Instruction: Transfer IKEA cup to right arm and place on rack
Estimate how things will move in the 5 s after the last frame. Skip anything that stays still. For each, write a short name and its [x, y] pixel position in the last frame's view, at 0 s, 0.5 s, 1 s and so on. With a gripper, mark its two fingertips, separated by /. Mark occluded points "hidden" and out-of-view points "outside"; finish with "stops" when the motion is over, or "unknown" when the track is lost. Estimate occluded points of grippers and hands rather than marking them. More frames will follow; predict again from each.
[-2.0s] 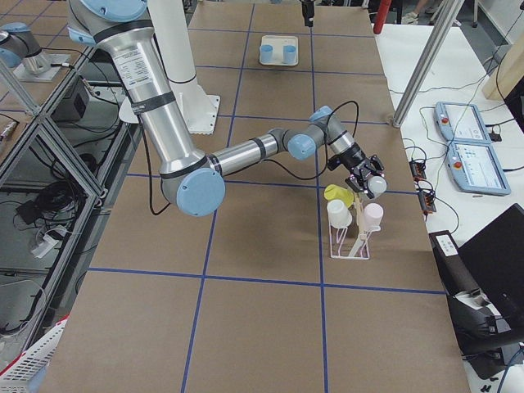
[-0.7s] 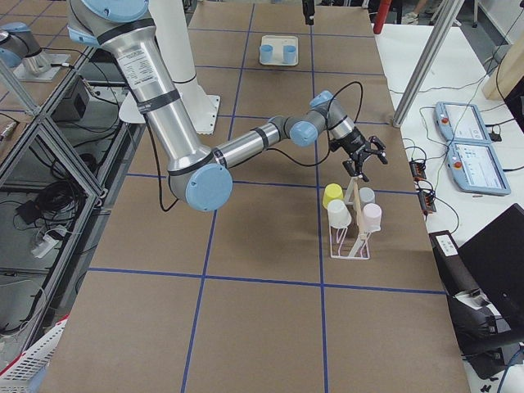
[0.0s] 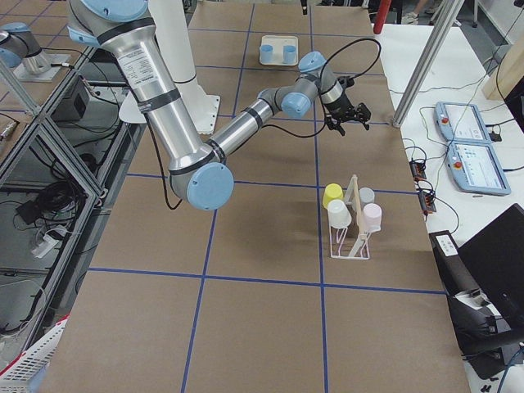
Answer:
light blue cup: [289, 54] [289, 54] [289, 54] [289, 54] [288, 53] [291, 51] [296, 47] [308, 40] [315, 34] [314, 33] [308, 35]
robot's left gripper: [306, 11]/[306, 15] [297, 13]/[297, 20] [290, 32]/[290, 40] [289, 41]/[289, 49] [289, 46]/[289, 50] [288, 48]/[288, 48] [293, 41]/[293, 41] [305, 34]/[305, 34] [312, 31]/[312, 31] [311, 25]/[311, 24] [304, 28]/[304, 28]
robot's right gripper: [345, 135]/[367, 129] [328, 114]/[345, 119] [316, 110]/[332, 118] [315, 109]/[331, 118] [315, 109]/[331, 117] [315, 109]/[331, 117] [314, 107]/[330, 115] [310, 95]/[327, 102] [308, 76]/[325, 82] [305, 66]/[323, 69] [300, 61]/[318, 63]

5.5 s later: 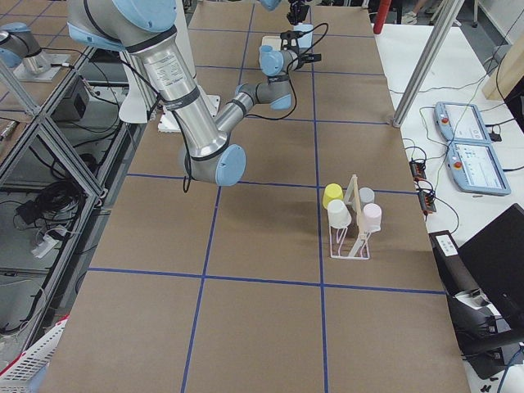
light blue cup: [303, 36] [304, 38] [305, 39] [305, 41] [306, 43] [318, 52] [330, 62] [342, 101] [349, 152] [348, 188] [346, 210]
robot's left gripper: [299, 34]/[299, 34] [299, 37]/[300, 37] [300, 38]/[300, 38] [300, 39]/[301, 38] [299, 39]/[302, 37] [299, 33]/[310, 26] [301, 35]/[309, 30] stops
robot's right gripper: [299, 58]/[318, 56] [298, 54]/[317, 52] [297, 51]/[315, 49] [297, 49]/[314, 47] [299, 52]/[313, 50] [303, 56]/[316, 55] [319, 67]/[333, 65] [338, 107]/[354, 101] [345, 168]/[361, 155] [346, 208]/[360, 192] [346, 226]/[359, 210]

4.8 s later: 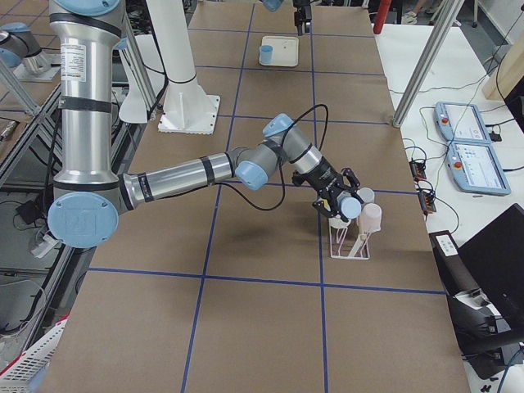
light blue cup: [347, 206] [344, 215] [342, 221] [344, 222] [343, 225] [339, 229] [337, 233] stops
robot's left gripper: [301, 35]/[308, 33] [301, 35]/[308, 33] [301, 36]/[308, 33] [301, 36]/[308, 33] [301, 36]/[308, 33] [301, 36]/[308, 33] [302, 34]/[309, 32] [303, 25]/[305, 25] [296, 19]/[296, 22] [284, 29]/[284, 34] [276, 38]/[274, 42]
robot's right gripper: [347, 220]/[361, 204] [345, 227]/[356, 212] [344, 231]/[355, 217] [347, 230]/[358, 216] [349, 231]/[359, 217] [345, 230]/[359, 211] [348, 214]/[362, 193] [334, 194]/[354, 176] [320, 170]/[341, 166] [309, 144]/[326, 153] [303, 130]/[319, 139]

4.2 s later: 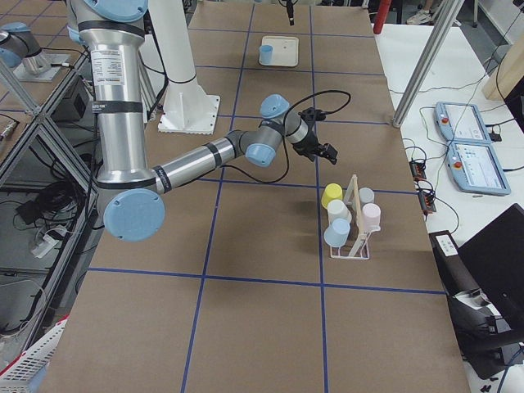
light blue cup: [266, 54] [266, 54] [266, 54] [266, 54] [267, 53] [271, 51] [283, 45] [296, 41] [308, 37] [306, 38] [303, 41]
robot's left gripper: [292, 21]/[292, 25] [280, 34]/[279, 38] [274, 39]/[273, 44] [270, 44]/[269, 47] [269, 46]/[268, 47] [272, 44]/[272, 44] [285, 36]/[285, 36] [300, 36]/[300, 36] [306, 32]/[306, 32] [301, 34]/[301, 34] [297, 37]/[297, 36]
robot's right gripper: [315, 159]/[334, 162] [306, 138]/[322, 147] [303, 129]/[319, 138] [303, 129]/[319, 138] [302, 129]/[318, 139] [302, 129]/[318, 138] [303, 119]/[319, 128] [309, 106]/[325, 115] [307, 84]/[325, 91] [296, 68]/[314, 71] [289, 64]/[307, 63]

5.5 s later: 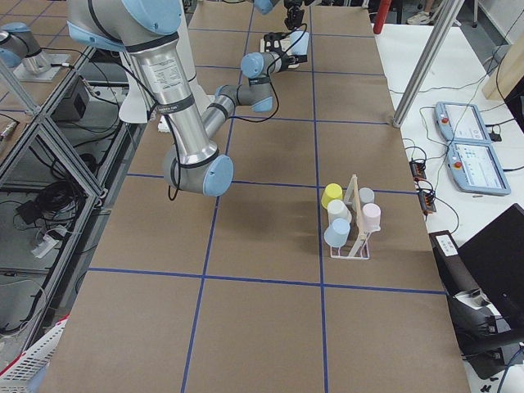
light blue cup: [300, 43] [299, 45] [299, 47] [300, 49] [300, 51] [307, 63] [318, 85] [330, 108] [346, 136] [363, 165] [376, 188]
robot's right gripper: [287, 60]/[305, 58] [288, 59]/[306, 57] [290, 59]/[306, 56] [292, 59]/[306, 56] [295, 61]/[307, 58] [299, 67]/[312, 66] [311, 82]/[324, 80] [323, 114]/[337, 107] [342, 149]/[357, 136] [362, 180]/[375, 165] [383, 212]/[394, 196]

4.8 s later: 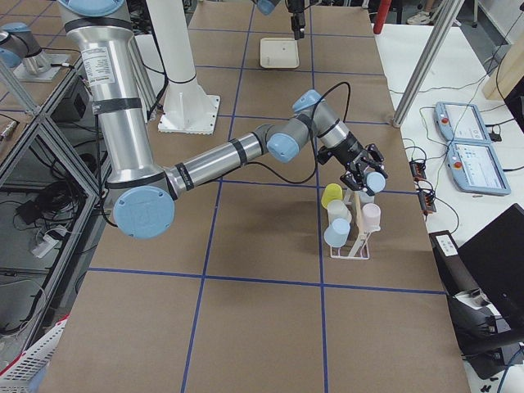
light blue cup: [373, 181] [380, 196] [387, 210] [390, 220] [388, 224] [385, 227] [380, 231] [375, 234] stops
robot's right gripper: [373, 195]/[384, 179] [395, 223]/[404, 206] [400, 225]/[408, 208] [394, 230]/[402, 214] [390, 235]/[398, 220] [389, 237]/[397, 221] [388, 237]/[396, 221] [387, 236]/[396, 220] [387, 227]/[399, 205] [376, 217]/[395, 196] [351, 201]/[376, 192]

